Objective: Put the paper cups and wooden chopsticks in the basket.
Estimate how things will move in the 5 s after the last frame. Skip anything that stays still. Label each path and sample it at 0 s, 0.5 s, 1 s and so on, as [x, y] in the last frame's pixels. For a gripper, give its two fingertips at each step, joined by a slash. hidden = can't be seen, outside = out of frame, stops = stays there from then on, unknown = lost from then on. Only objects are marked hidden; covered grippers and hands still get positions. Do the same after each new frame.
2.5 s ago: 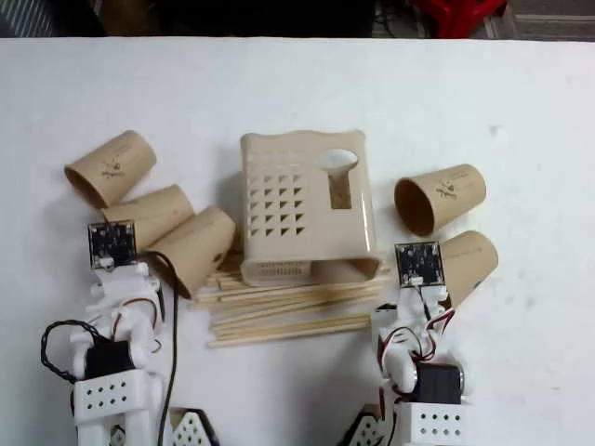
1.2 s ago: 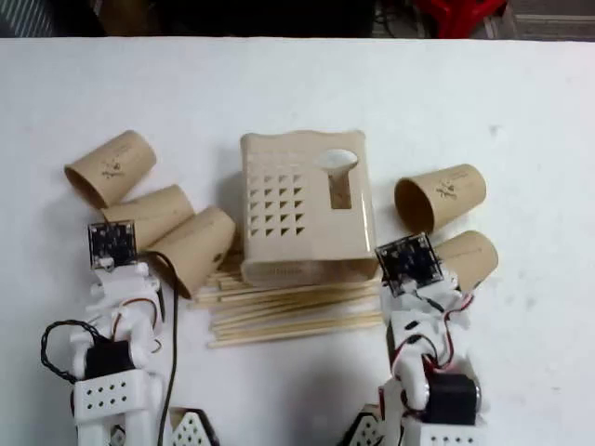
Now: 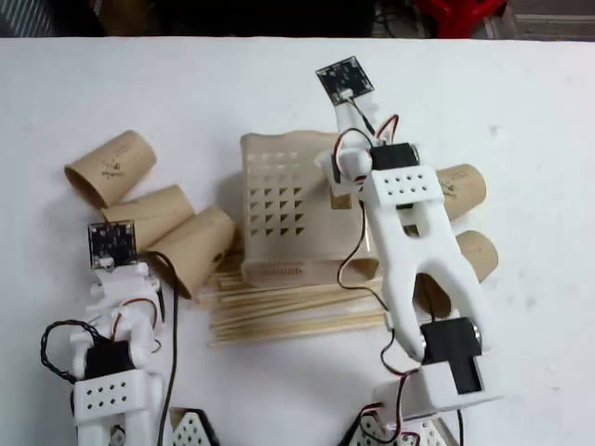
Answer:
beige plastic basket: [308, 206] [310, 206] [311, 179] [310, 136] [306, 103] [309, 114] [309, 112] [304, 108] [302, 122] stops
wooden chopstick: [288, 268] [288, 268] [286, 258] [283, 243] [280, 234] stops
wooden chopstick: [286, 264] [286, 264] [284, 255] [279, 241] [275, 232] stops
wooden chopstick: [284, 260] [284, 260] [281, 252] [276, 238] [272, 230] stops
left gripper: [136, 258]/[126, 259] [136, 258]/[126, 259] [141, 258]/[127, 256] [151, 258]/[128, 250] [162, 248]/[127, 232] [208, 213]/[160, 183] [265, 169]/[217, 135] [262, 161]/[215, 134] [258, 166]/[213, 140] [254, 174]/[211, 146] [258, 176]/[218, 145]
right gripper: [335, 158]/[370, 146] [339, 167]/[359, 160] [345, 144]/[359, 140] [352, 99]/[365, 98] [359, 68]/[371, 69] [358, 82]/[370, 83] [357, 84]/[369, 85] [353, 97]/[365, 97] [351, 114]/[362, 112] [345, 131]/[357, 127] [348, 125]/[359, 121]

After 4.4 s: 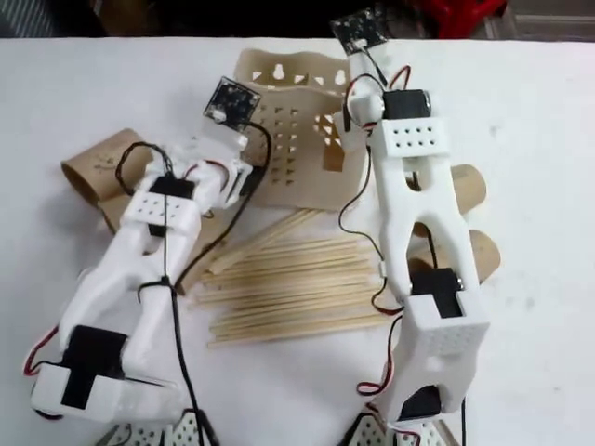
beige plastic basket: [298, 129] [301, 126] [303, 123] [304, 129] [308, 120] [308, 122] [311, 126] [313, 129] [309, 129] [301, 140] [305, 131]
left gripper: [253, 174]/[210, 146] [258, 176]/[217, 145] [262, 177]/[224, 145] [267, 185]/[234, 155] [264, 172]/[229, 152] [252, 159]/[210, 141] [236, 100]/[188, 89] [246, 79]/[199, 71] [261, 96]/[225, 89] [253, 99]/[238, 97] [251, 96]/[238, 94]
right gripper: [345, 132]/[356, 128] [348, 126]/[359, 122] [351, 120]/[362, 116] [353, 139]/[364, 136] [355, 136]/[366, 133] [354, 139]/[365, 136] [356, 141]/[368, 138] [358, 142]/[369, 139] [351, 140]/[363, 138] [339, 151]/[351, 148] [345, 142]/[361, 137]

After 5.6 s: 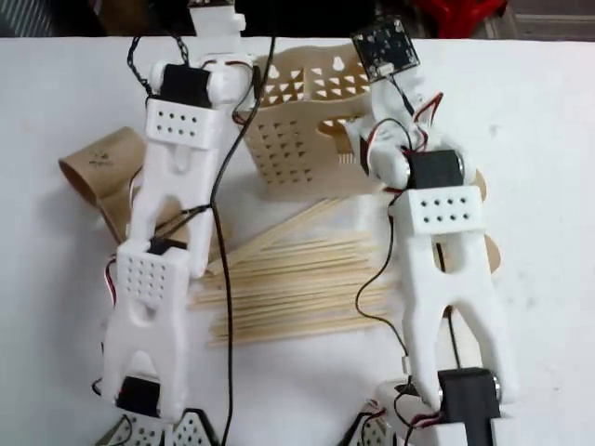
beige plastic basket: [309, 121] [284, 122] [278, 119] stops
left gripper: [248, 93]/[237, 91] [229, 92]/[218, 92] [221, 92]/[211, 93] [182, 78]/[160, 76] [143, 63]/[109, 59] [136, 113]/[107, 110] [137, 179]/[118, 177] [138, 232]/[126, 231] stops
right gripper: [352, 130]/[372, 124] [345, 153]/[383, 138] [343, 180]/[380, 167] [341, 195]/[376, 179] [338, 209]/[372, 192] [320, 230]/[347, 210] [299, 254]/[316, 230] [281, 270]/[292, 244] [280, 261]/[293, 237] [278, 252]/[293, 230] [281, 240]/[294, 225]

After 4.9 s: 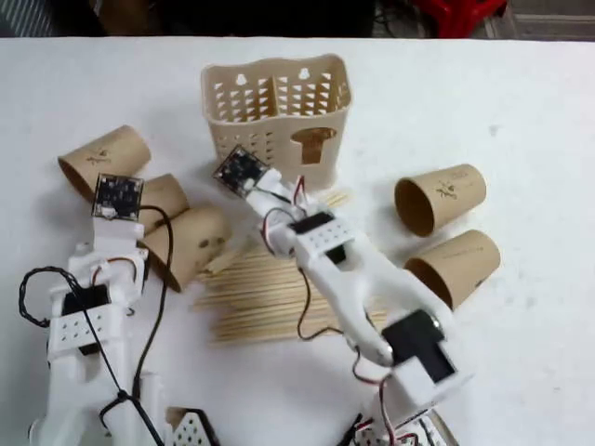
wooden chopstick: [281, 234] [308, 261] [314, 268] [314, 268] [316, 269] [317, 269] [315, 269] [315, 269] [314, 269] [311, 266] [311, 263]
wooden chopstick: [275, 232] [277, 233] [277, 233] [277, 233] [277, 233] [277, 233] [277, 233] [278, 234] [283, 240] [301, 255] [307, 258]
wooden chopstick: [272, 230] [272, 230] [272, 230] [272, 230] [272, 230] [272, 230] [272, 230] [273, 231] [279, 237] [298, 252] [303, 255]
right gripper: [277, 244]/[294, 225] [289, 252]/[305, 232] [279, 232]/[297, 212] [272, 217]/[292, 195] [280, 228]/[300, 207] [275, 243]/[296, 221] [278, 242]/[297, 221] [285, 237]/[300, 220] [285, 238]/[294, 228] [306, 238]/[314, 231] [309, 232]/[329, 228]

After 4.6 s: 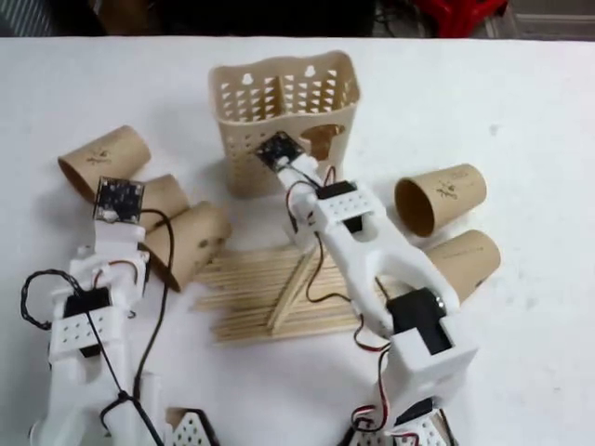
wooden chopstick: [311, 266] [311, 262] [310, 258] [308, 247] [311, 250] [323, 251] [320, 188] [254, 60] [219, 61] [221, 67] [232, 112]
wooden chopstick: [306, 258] [307, 257] [306, 254] [290, 244] stops
wooden chopstick: [302, 256] [303, 255] [301, 252] [281, 242] [277, 244] stops
right gripper: [311, 238]/[319, 231] [309, 230]/[332, 227] [311, 231]/[328, 230] [310, 231]/[324, 230] [310, 235]/[319, 235] [318, 220]/[328, 220] [314, 159]/[325, 157] [246, 39]/[258, 35] [203, 22]/[217, 16] [211, 23]/[242, 13] [366, 149]/[405, 138]

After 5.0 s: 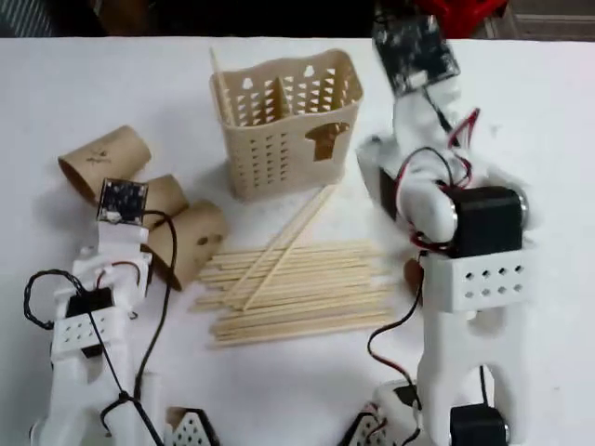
brown paper cup: [453, 269] [453, 269] [452, 271] [461, 273] [469, 237] [404, 121] [357, 104] [331, 88] [326, 89] [320, 94] [320, 94]
right gripper: [366, 149]/[405, 138] [408, 260]/[430, 234] [427, 281]/[441, 266] [455, 274]/[464, 268] [482, 234]/[493, 232] [420, 125]/[432, 124] [372, 100]/[384, 99] [340, 81]/[356, 78] [332, 52]/[361, 43] [392, 94]/[424, 88] [430, 174]/[459, 165]

